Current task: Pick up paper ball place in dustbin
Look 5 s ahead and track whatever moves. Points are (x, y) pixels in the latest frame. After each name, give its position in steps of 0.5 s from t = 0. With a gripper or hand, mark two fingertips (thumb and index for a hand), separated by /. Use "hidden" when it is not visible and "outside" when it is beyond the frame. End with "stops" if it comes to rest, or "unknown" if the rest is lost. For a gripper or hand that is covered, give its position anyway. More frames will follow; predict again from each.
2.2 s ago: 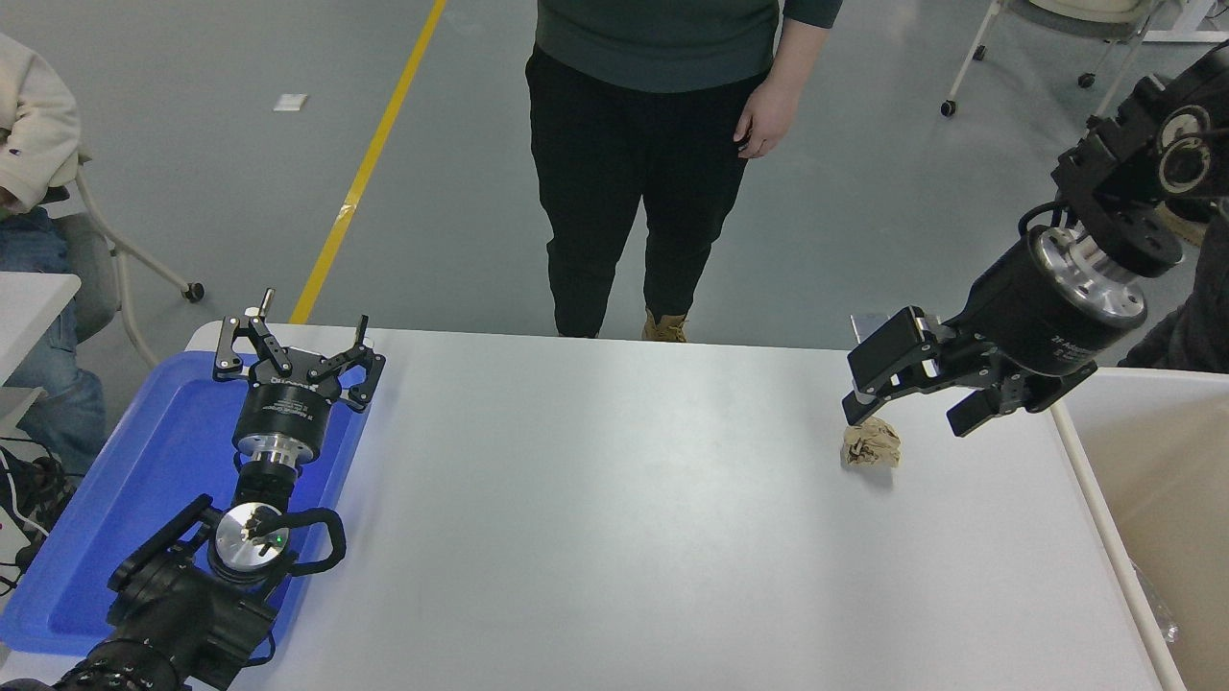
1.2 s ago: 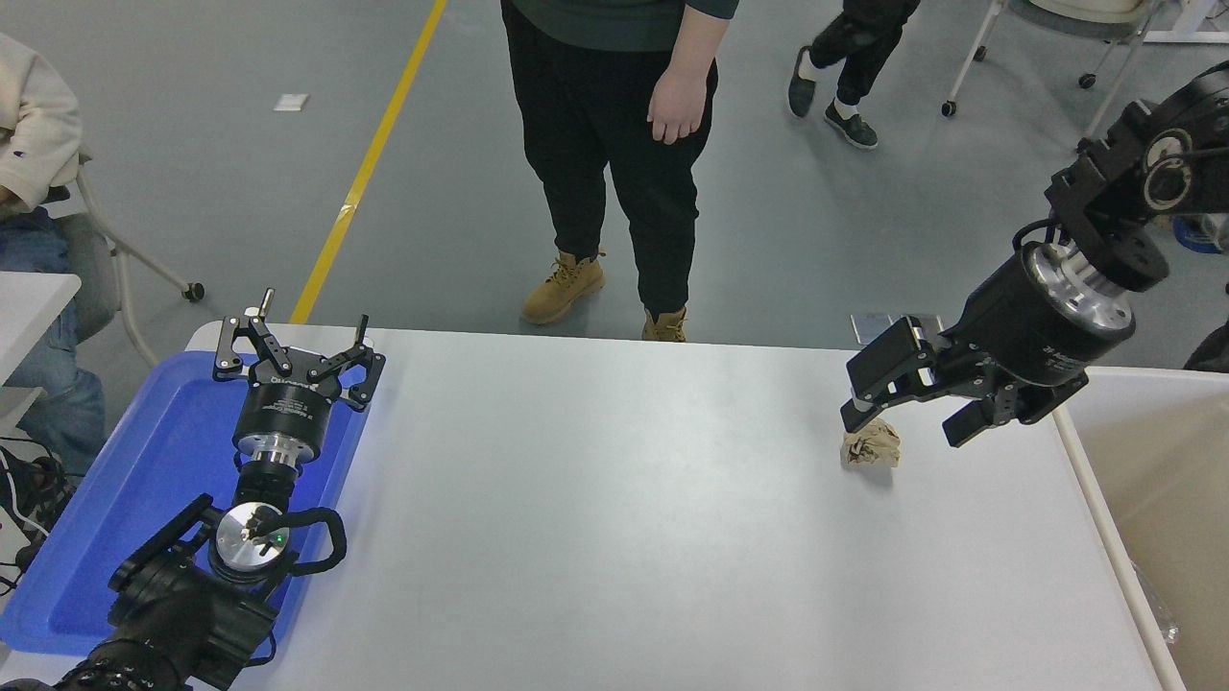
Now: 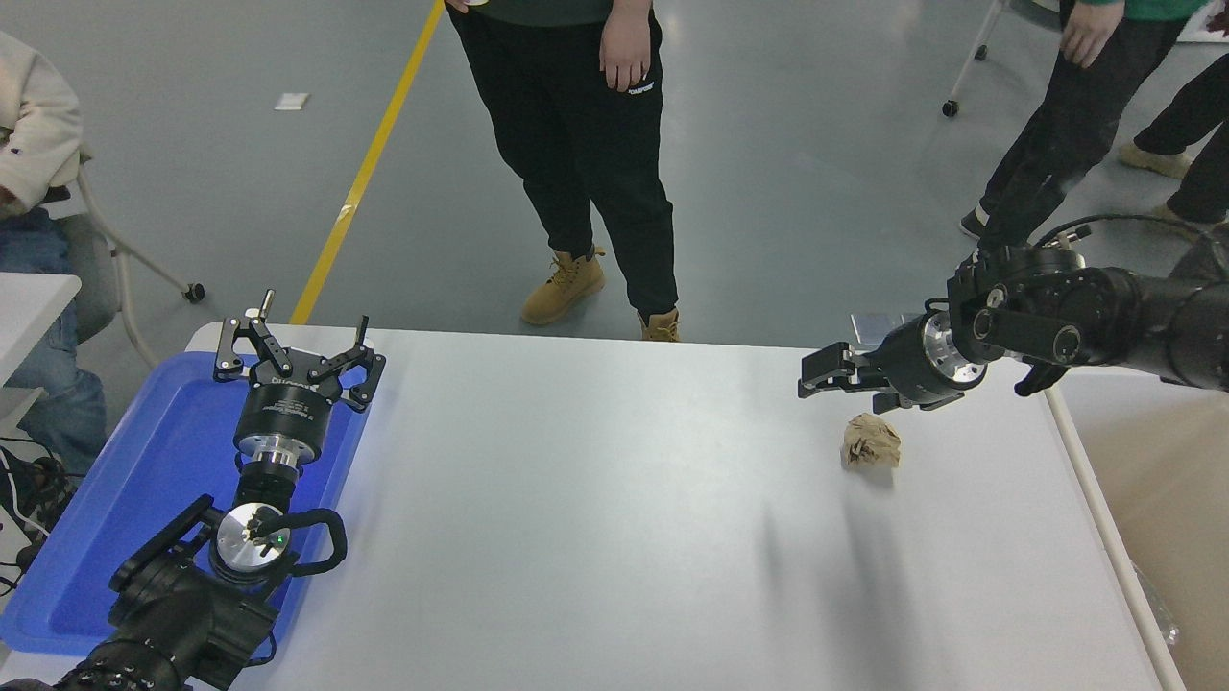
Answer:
crumpled brown paper ball: (870, 443) (870, 443) (870, 443) (870, 443) (871, 439) (874, 432) (888, 402) (922, 381) (962, 406) (999, 388) (1067, 347)
human hand on the right: (601, 69)/(611, 88) (609, 63)/(620, 75) (611, 77)/(621, 89) (622, 86)/(632, 99) stops
robot's right gripper: (809, 390)/(879, 404) (812, 390)/(878, 399) (815, 398)/(880, 400) (835, 409)/(900, 408) (855, 429)/(892, 427) (878, 438)/(878, 438) (886, 403)/(886, 403) (918, 372)/(918, 372) (969, 421)/(969, 421) (997, 389)/(997, 389) (1047, 344)/(1047, 344)

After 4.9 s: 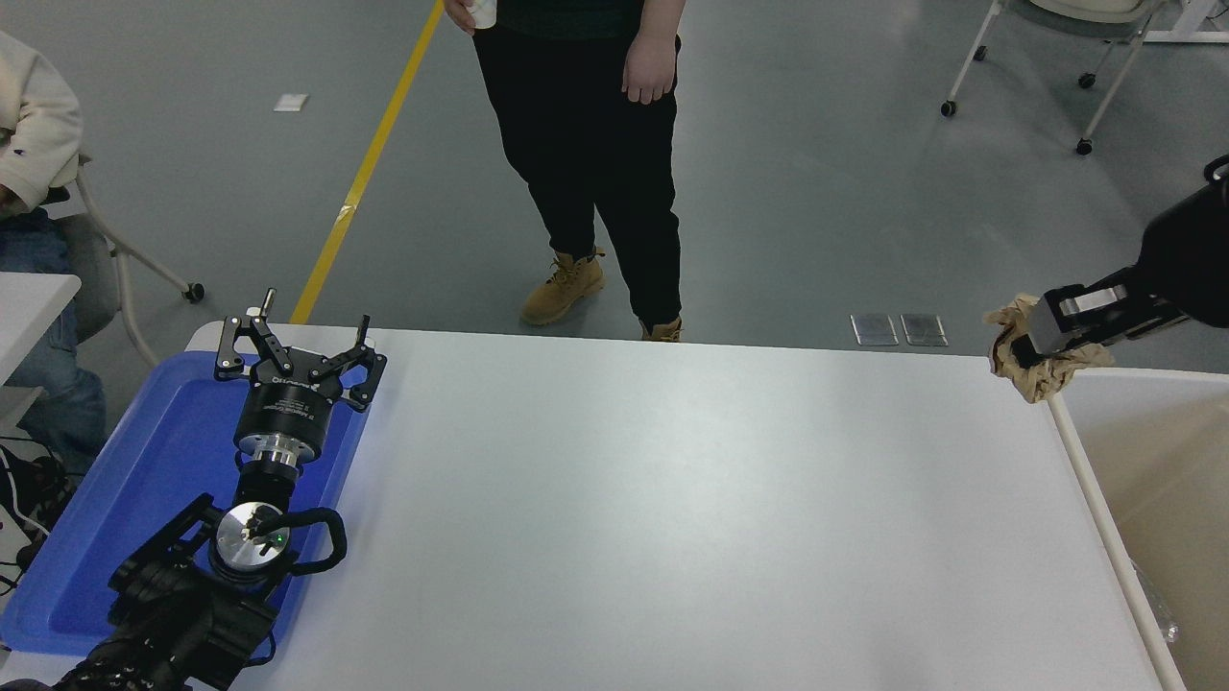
crumpled brown paper ball: (1039, 347) (1181, 344) hidden hidden (1202, 507) (1165, 535) hidden hidden hidden hidden hidden
white paper cup: (482, 4) (486, 6) (486, 6) (486, 6) (492, 7) (522, 17) (607, 23) (728, 27) (766, 25) (793, 50) (846, 104)
human hand on the left: (470, 0)/(474, 23) (474, 0)/(478, 25) (474, 0)/(478, 25) (474, 0)/(478, 25) (482, 0)/(484, 20) (514, 0)/(518, 25) (600, 1)/(608, 31) (722, 2)/(734, 35) (759, 2)/(778, 36) (772, 27)/(810, 69) (826, 79)/(865, 125)
human hand on the right: (624, 90)/(632, 102) (624, 90)/(632, 104) (624, 90)/(632, 104) (624, 92)/(632, 106) (629, 92)/(637, 104) (652, 98)/(661, 108) (725, 105)/(732, 116) (827, 111)/(831, 125) (801, 115)/(805, 129) (826, 153)/(831, 165) (908, 180)/(905, 193)
robot's right gripper: (1035, 350)/(1035, 350) (1158, 340)/(1158, 340) outside outside (1220, 500)/(1220, 500) (1141, 521)/outside (1130, 498)/(1222, 516) (1084, 413)/(1144, 463) (976, 335)/(970, 400) (886, 276)/(837, 338) (858, 284)/(790, 332)

